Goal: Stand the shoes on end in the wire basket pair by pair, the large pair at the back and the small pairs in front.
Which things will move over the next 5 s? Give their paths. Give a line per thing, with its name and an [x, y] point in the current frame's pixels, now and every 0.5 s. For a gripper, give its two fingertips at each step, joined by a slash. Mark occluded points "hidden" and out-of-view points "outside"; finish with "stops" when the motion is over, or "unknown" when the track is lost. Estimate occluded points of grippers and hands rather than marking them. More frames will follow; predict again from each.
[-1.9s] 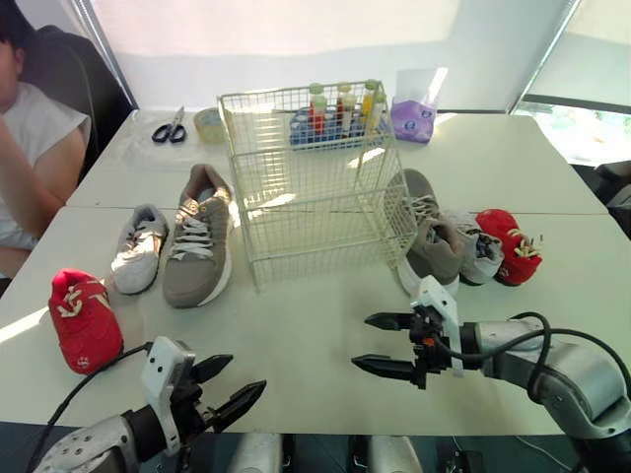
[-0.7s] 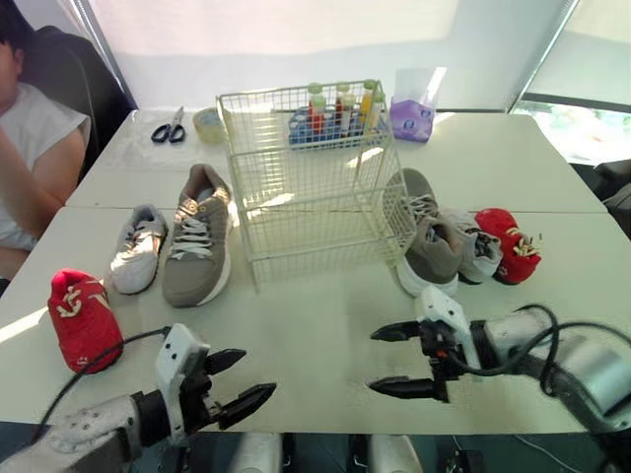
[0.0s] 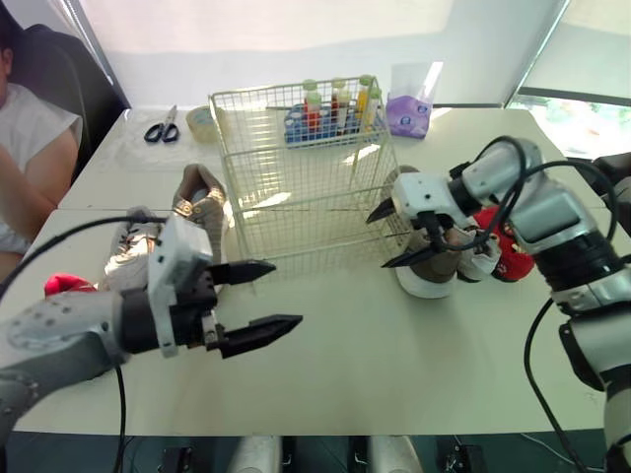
white wire basket: [308, 180] [311, 183] [315, 186] [319, 189] [319, 190] [312, 190] [308, 190] stops
large grey sneaker: [419, 232] [419, 232] [419, 232] [421, 232] [421, 232] [414, 230] [411, 226] [437, 178] [481, 31] [297, 64] [270, 112]
small white sneaker: [469, 245] [469, 245] [469, 245] [470, 246] [469, 246] [462, 243] [459, 243] [456, 239] [441, 228] stops
left gripper: [276, 267]/[304, 317] [278, 273]/[306, 320] [280, 279]/[309, 322] [279, 272]/[307, 308] [278, 272]/[305, 301] [279, 301]/[309, 333] [277, 294]/[307, 326] [271, 278]/[301, 307] [223, 206]/[246, 223] [104, 73]/[111, 77] [145, 115]/[154, 117]
right gripper: [366, 223]/[381, 267] [364, 237]/[371, 268] [362, 251]/[361, 269] [411, 203]/[393, 220] [472, 166]/[436, 184] [462, 235]/[422, 241] [439, 231]/[416, 236] [466, 178]/[456, 175] [534, 15]/[522, 21] [385, 21]/[378, 54] [355, 61]/[355, 103]

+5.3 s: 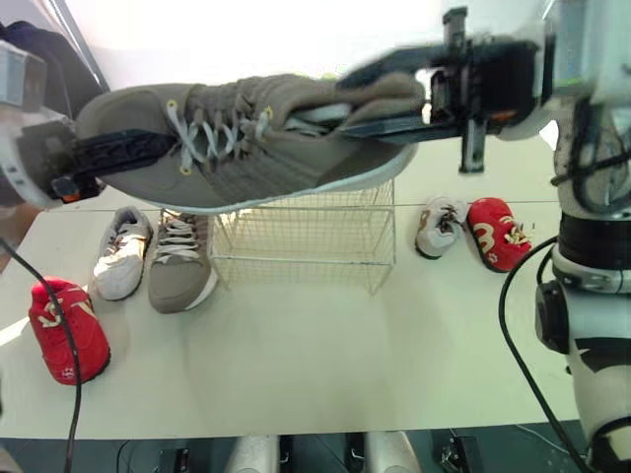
large grey sneaker: [254, 141] [269, 97] [283, 53] [304, 49] [326, 54] [349, 60] [343, 93] [346, 98] [351, 95] [341, 110] [345, 110]
left gripper: [170, 140]/[179, 141] [196, 112]/[205, 108] [223, 84]/[231, 75] [233, 108]/[248, 106] [238, 144]/[262, 153] [243, 180]/[276, 200] [242, 203]/[275, 223] [240, 206]/[271, 224] [239, 204]/[268, 220] [235, 210]/[265, 223] [98, 173]/[153, 180]
right gripper: [336, 85]/[341, 132] [352, 62]/[358, 77] [368, 40]/[375, 21] [371, 35]/[372, 22] [372, 35]/[364, 38] [373, 35]/[357, 53] [358, 46]/[343, 83] [363, 46]/[348, 86] [373, 41]/[359, 81] [392, 53]/[375, 90] [459, 34]/[445, 82]

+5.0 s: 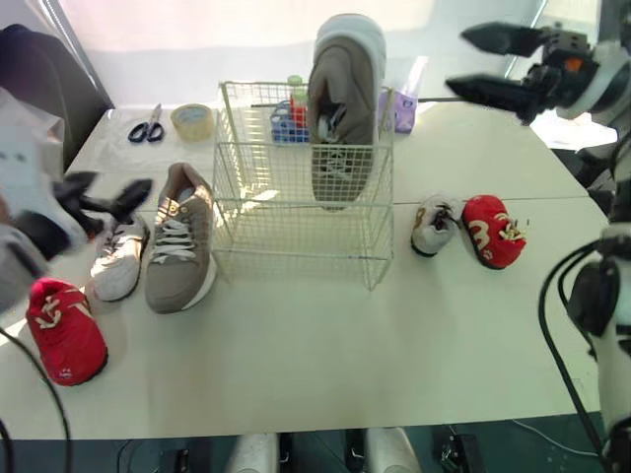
white wire basket: [304, 182] [315, 181] [317, 181] [319, 182] [323, 183] [326, 184] [329, 184] [328, 184] [327, 184] [325, 184] [316, 185]
large grey sneaker: [345, 110] [367, 110] [371, 110] [375, 111] [379, 112] [383, 112] [386, 112] [385, 113] [384, 114] [380, 115] [371, 116]
large grey sneaker: [181, 240] [190, 236] [193, 236] [218, 175] [249, 100] [280, 25] [303, 64] [297, 81] [291, 99] [285, 113] [276, 116]
small white sneaker: [435, 226] [443, 228] [446, 229] [449, 229] [451, 231] [454, 232] [454, 232] [454, 232] [454, 232] [452, 231] [445, 231]
small white sneaker: [119, 255] [128, 250] [131, 248] [133, 246] [136, 245] [138, 243] [141, 242] [141, 242] [141, 242] [140, 244] [135, 249]
small red sneaker: [493, 232] [502, 236] [505, 237] [508, 239] [510, 241] [513, 242] [515, 243] [513, 243] [512, 243] [509, 242] [503, 239]
left gripper: [98, 173]/[153, 180] [135, 199]/[159, 202] [185, 211]/[194, 216] [218, 156]/[227, 159] [250, 86]/[259, 84] [281, 15]/[292, 10] [286, 41]/[294, 28] [279, 99]/[296, 103] [273, 157]/[298, 178] [270, 215]/[302, 252] [281, 267]/[311, 310]
right gripper: [459, 34]/[445, 82] [371, 207]/[382, 269] [358, 238]/[361, 297] [382, 205]/[375, 262] [411, 163]/[396, 220] [441, 122]/[416, 177] [455, 139]/[422, 187] [478, 155]/[442, 189] [502, 171]/[462, 190] [512, 194]/[470, 199] [465, 233]/[430, 232]

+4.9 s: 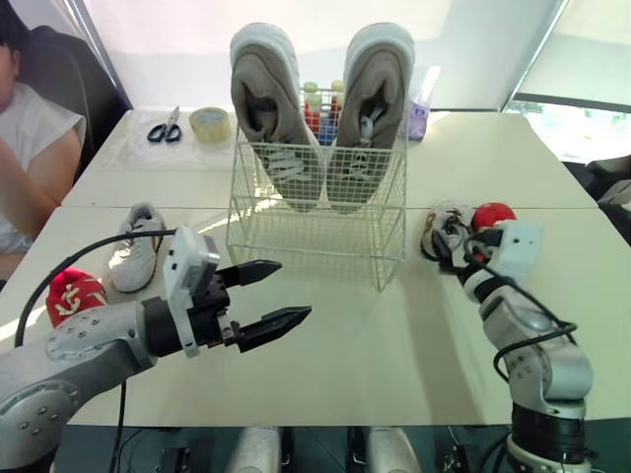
large grey sneaker: [372, 116] [366, 116] [360, 117] [356, 110] stops
large grey sneaker: [277, 116] [272, 116] [267, 117] [259, 112] stops
small white sneaker: [446, 231] [441, 231] [434, 217] [518, 39] [364, 17] [299, 73] [293, 103] [242, 5] [266, 15] [291, 25] [375, 74]
small white sneaker: [136, 248] [133, 250] [129, 253] stops
small red sneaker: [504, 239] [499, 236] [495, 235] stops
left gripper: [282, 265]/[312, 308] [278, 277]/[309, 318] [275, 276]/[306, 319] [216, 162]/[242, 186] [173, 60]/[188, 63] [218, 61]/[234, 64] [246, 94]/[259, 96] [202, 0]/[215, 0] [232, 34]/[245, 29] [262, 67]/[275, 57] [236, 185]/[263, 204]
right gripper: [471, 235]/[435, 232] [439, 227]/[410, 235] [435, 202]/[415, 209] [518, 39]/[494, 53] [403, 12]/[372, 47] [360, 61]/[340, 133] [363, 62]/[340, 169] [367, 37]/[352, 64] [373, 19]/[355, 32] [380, 0]/[358, 0] [421, 17]/[403, 23]

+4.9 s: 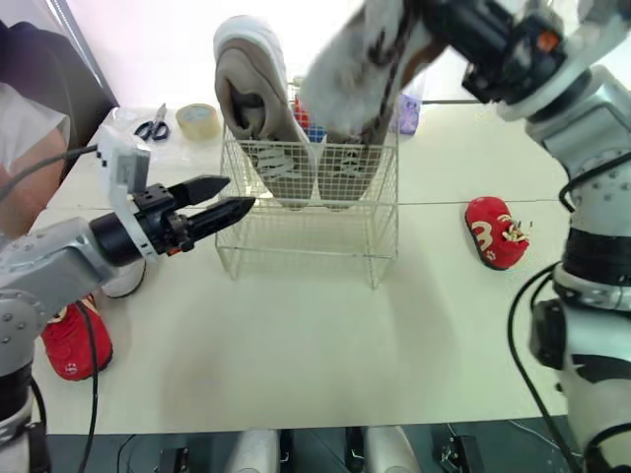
white wire basket: [308, 183] [311, 182] [311, 182] [311, 182] [311, 182] [311, 182] [311, 182] [319, 182] stops
large grey sneaker: [360, 110] [363, 110] [363, 110] [365, 109] [366, 109] [367, 108] [367, 108] [375, 111] [375, 111] [376, 113] [380, 114]
large grey sneaker: [263, 111] [265, 110] [265, 110] [267, 109] [268, 109] [268, 108] [268, 108] [275, 109] [275, 109] [278, 111] [281, 112]
small white sneaker: [375, 59] [375, 132] [365, 179] [363, 183] [361, 187] [361, 188] [361, 188] [368, 188] stops
small white sneaker: [126, 251] [126, 251] [126, 251] [127, 251] [127, 250] [127, 250] [120, 245] [65, 138] [175, 74] [254, 99] [286, 153]
small red sneaker: [496, 232] [499, 234] [499, 234] [501, 234] [503, 235] [504, 236] [504, 236] [507, 239] stops
left gripper: [231, 179]/[256, 199] [259, 210]/[290, 225] [258, 225]/[289, 241] [177, 222]/[199, 232] [95, 219]/[110, 224] [113, 227]/[125, 231] [115, 232]/[122, 247] [59, 138]/[72, 155] [146, 39]/[164, 67] [235, 74]/[247, 93] [272, 138]/[283, 140]
right gripper: [429, 0]/[409, 0] [389, 87]/[380, 113] [370, 131]/[359, 167] [359, 155]/[358, 205] [349, 179]/[358, 243] [337, 240]/[351, 305] [344, 240]/[353, 304] [352, 229]/[355, 288] [377, 192]/[375, 243] [395, 181]/[386, 228] [401, 181]/[389, 226]

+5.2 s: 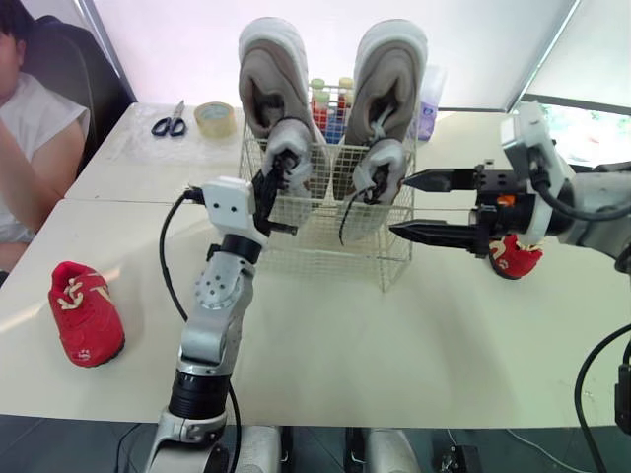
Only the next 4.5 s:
white wire basket: [326, 184] [326, 184] [326, 184] [324, 185] [321, 186] [314, 186] [306, 185] [304, 184] [313, 184] [313, 184]
large grey sneaker: [382, 114] [382, 114] [382, 114] [379, 115] [376, 116] [366, 114] [357, 112] [356, 111] [367, 111] [367, 111]
large grey sneaker: [283, 112] [286, 112] [286, 112] [282, 114] [279, 115] [269, 114] [259, 113] [257, 112] [269, 111] [269, 111]
small white sneaker: [375, 190] [375, 190] [375, 190] [372, 190] [370, 190] [362, 189] [355, 188] [353, 188] [362, 188] [362, 188]
small white sneaker: [289, 175] [289, 187] [289, 187] [286, 188] [283, 189] [275, 190] [267, 191] [265, 191] [274, 189] [274, 189]
small red sneaker: [512, 242] [512, 242] [512, 242] [509, 241] [506, 239] hidden hidden hidden [306, 63] [282, 102]
left gripper: [273, 162]/[285, 158] [245, 183]/[285, 193] [306, 189]/[355, 231] [326, 200]/[367, 247] [347, 211]/[380, 263] [309, 177]/[341, 219] [270, 144]/[301, 176] [216, 102]/[242, 121] [183, 83]/[203, 90] [213, 96]/[231, 100]
right gripper: [401, 182]/[388, 228] [400, 188]/[388, 234] [435, 182]/[415, 222] [499, 214]/[465, 231] [564, 245]/[515, 239] [546, 158]/[502, 154] [527, 70]/[489, 68] [462, 18]/[429, 26] [342, 87]/[313, 114] [336, 95]/[308, 147]

